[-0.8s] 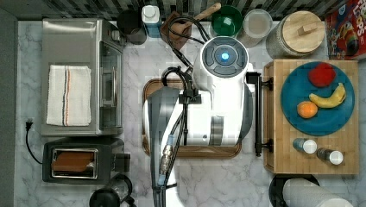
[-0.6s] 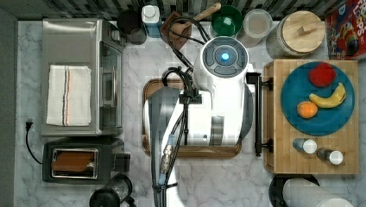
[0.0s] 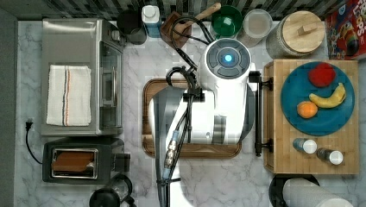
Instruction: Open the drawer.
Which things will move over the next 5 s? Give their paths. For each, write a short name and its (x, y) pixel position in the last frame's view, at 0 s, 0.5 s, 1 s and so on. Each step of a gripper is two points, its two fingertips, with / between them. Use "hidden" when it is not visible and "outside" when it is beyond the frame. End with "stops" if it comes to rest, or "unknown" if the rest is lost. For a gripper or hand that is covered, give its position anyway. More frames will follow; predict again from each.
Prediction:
wooden drawer with black handle: (303, 116) (303, 116) (303, 116) (303, 116) (303, 116) (303, 116) (303, 116) (303, 116) (303, 116) (300, 116) (287, 116)
gripper: (220, 101)/(198, 82) (231, 104)/(206, 92) (256, 112)/(230, 105) (273, 110)/(247, 104) (278, 99)/(252, 93) (274, 100)/(248, 95) (271, 103)/(247, 98) (265, 108)/(242, 103) (263, 109)/(240, 104) (259, 108)/(237, 101) (242, 104)/(220, 97)

